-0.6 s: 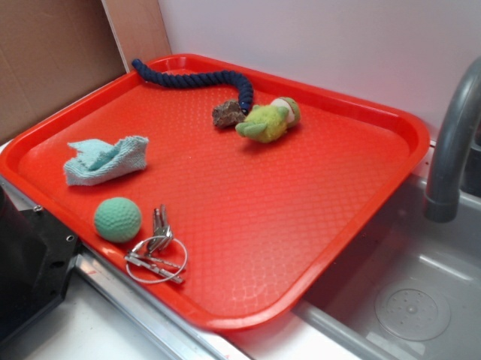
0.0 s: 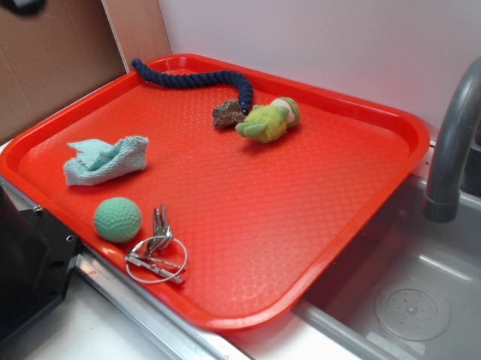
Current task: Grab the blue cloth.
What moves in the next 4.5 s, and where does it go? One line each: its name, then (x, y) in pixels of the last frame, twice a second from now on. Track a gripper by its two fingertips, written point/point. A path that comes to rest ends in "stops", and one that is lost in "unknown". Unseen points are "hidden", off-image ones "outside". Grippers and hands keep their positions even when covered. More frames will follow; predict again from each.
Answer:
light blue cloth: (106, 160) (106, 160) (106, 160) (104, 161) (101, 161) (99, 131) (124, 52) (142, 6) (129, 1) (128, 0)
green dimpled ball: (117, 220) (118, 220) (119, 220) (117, 211) (115, 201) (101, 202) (105, 198) stops
black robot gripper: outside outside (112, 205)/(105, 146) (109, 197)/(105, 156) (105, 184)/(102, 169) (107, 153)/(103, 141) (143, 65)/(136, 57) (179, 7)/(168, 2) outside outside

